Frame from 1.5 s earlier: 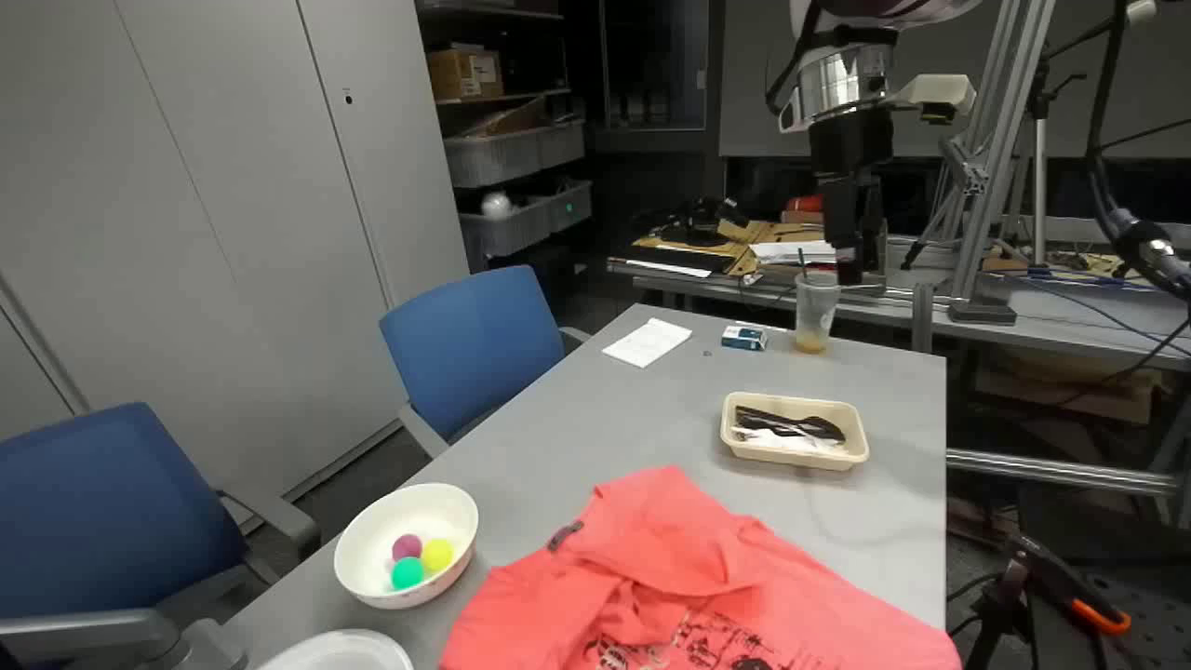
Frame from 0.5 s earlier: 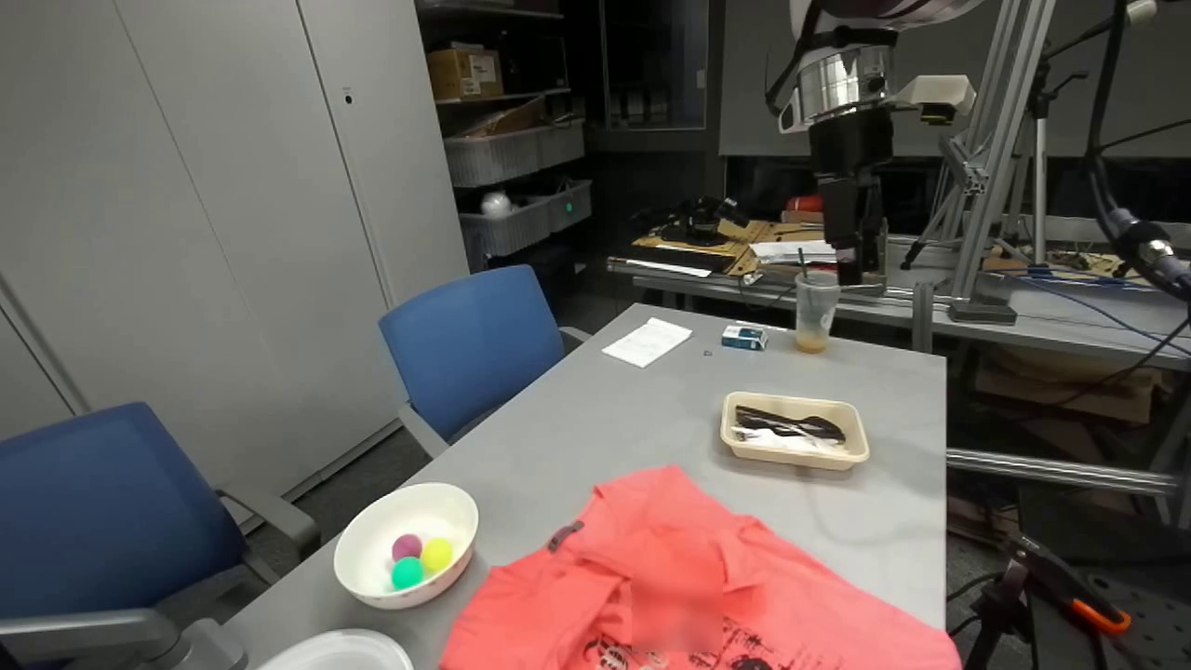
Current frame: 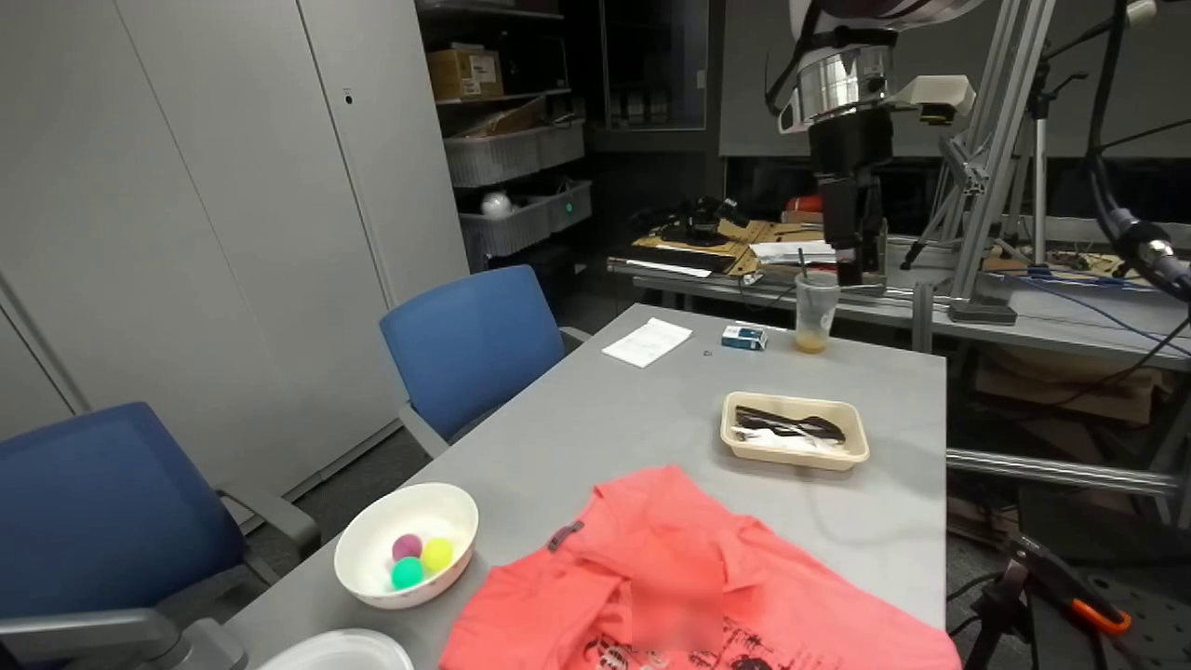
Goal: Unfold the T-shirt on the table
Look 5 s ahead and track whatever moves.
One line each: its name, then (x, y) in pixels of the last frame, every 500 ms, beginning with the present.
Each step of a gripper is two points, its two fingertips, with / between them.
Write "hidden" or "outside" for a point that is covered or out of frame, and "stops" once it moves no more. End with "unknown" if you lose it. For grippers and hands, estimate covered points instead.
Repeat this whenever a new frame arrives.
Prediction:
gripper: (872, 270)/(855, 284) (872, 270)/(855, 284) (841, 280)/(824, 299) (779, 326)/(768, 358) (759, 367)/(751, 402) (759, 375)/(752, 411) (758, 436)/(769, 477) (745, 467)/(775, 505) (741, 485)/(776, 522) (742, 489)/(780, 527) (743, 526)/(786, 568)

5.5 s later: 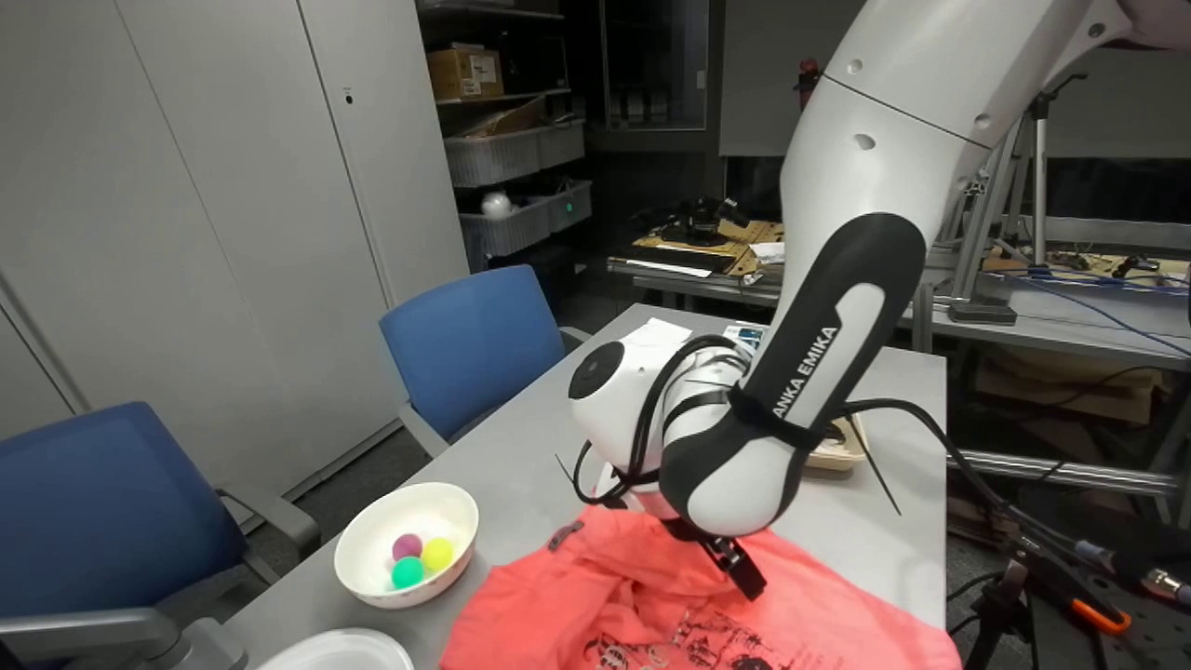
gripper: (714, 544)/(755, 590) (717, 562)/(742, 594) (730, 574)/(732, 577) (709, 568)/(710, 570) (684, 618)/(687, 621) outside outside outside outside outside outside

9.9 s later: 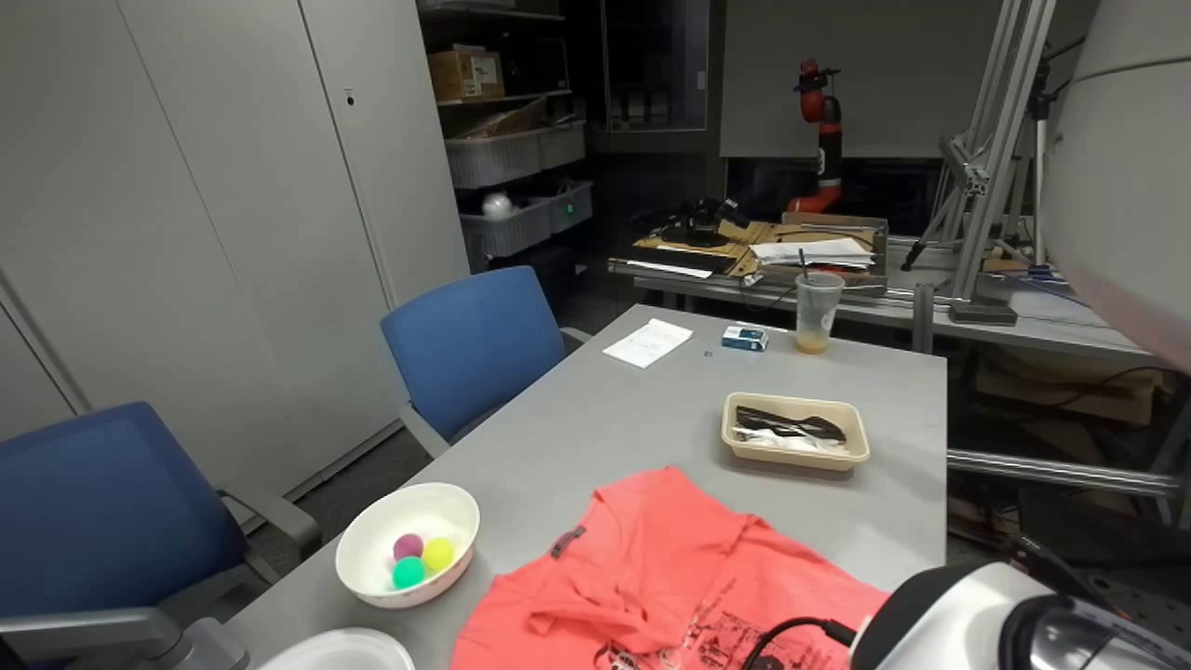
gripper: outside outside outside outside (906, 645)/outside (904, 629)/outside (877, 473)/(893, 559) (880, 481)/(899, 569) (775, 511)/(790, 604) (655, 536)/(652, 629) (648, 542)/(646, 635)

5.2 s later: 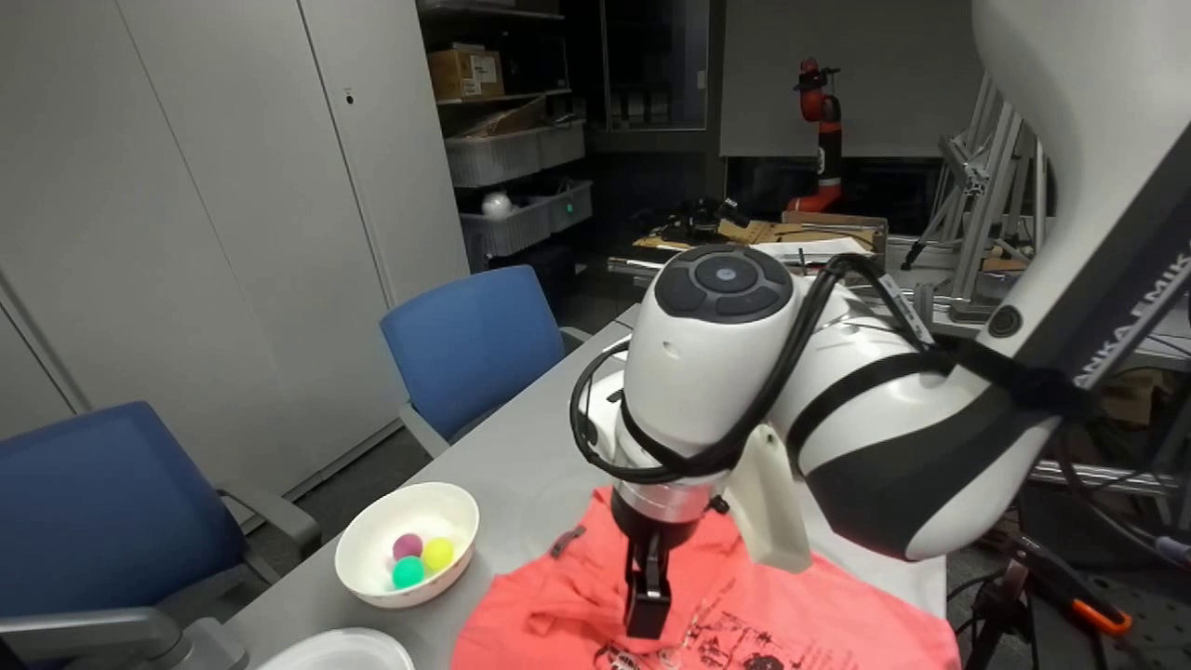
gripper: (634, 530)/(634, 619) (591, 527)/(586, 609) (585, 563)/(582, 645) (575, 572)/(576, 648) (572, 588)/(574, 627) (579, 597)/(579, 599) (637, 501)/(638, 503) (686, 422)/(686, 424) (690, 424)/(689, 425) (751, 373)/(750, 374) (797, 341)/(796, 342)

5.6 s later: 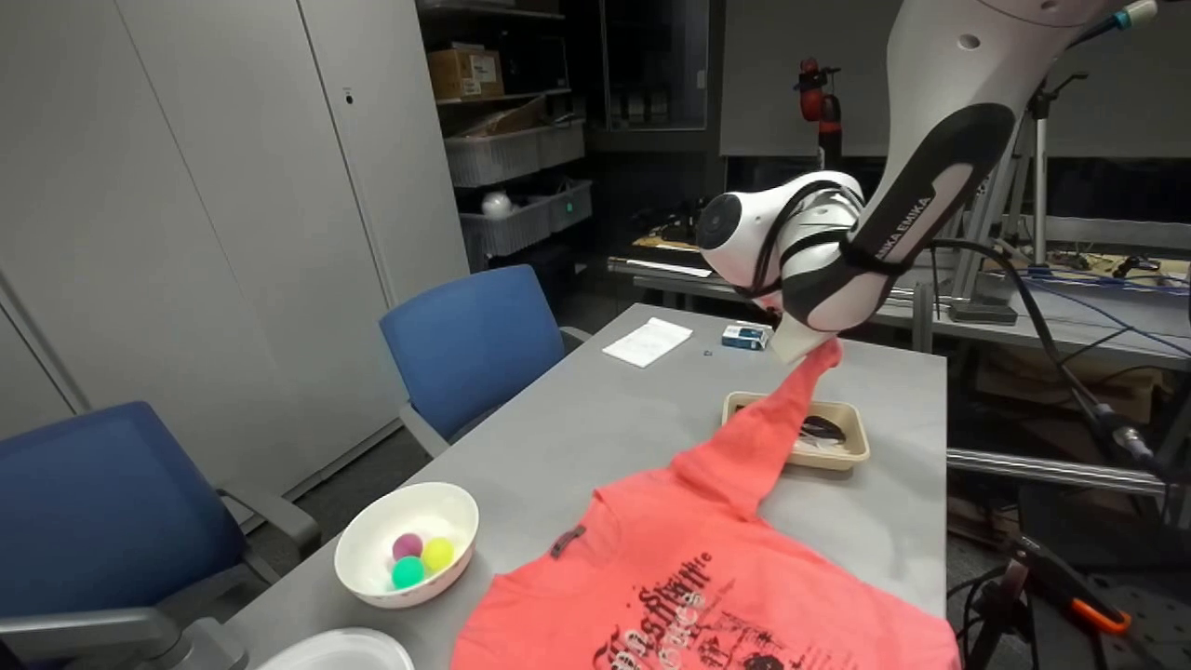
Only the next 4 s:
gripper: (832, 328)/(831, 329) (853, 329)/(834, 341) (846, 288)/(802, 323) (834, 248)/(784, 288) (815, 269)/(762, 307) (833, 359)/(785, 408) (815, 382)/(768, 440) (823, 366)/(778, 423) (825, 365)/(780, 421)

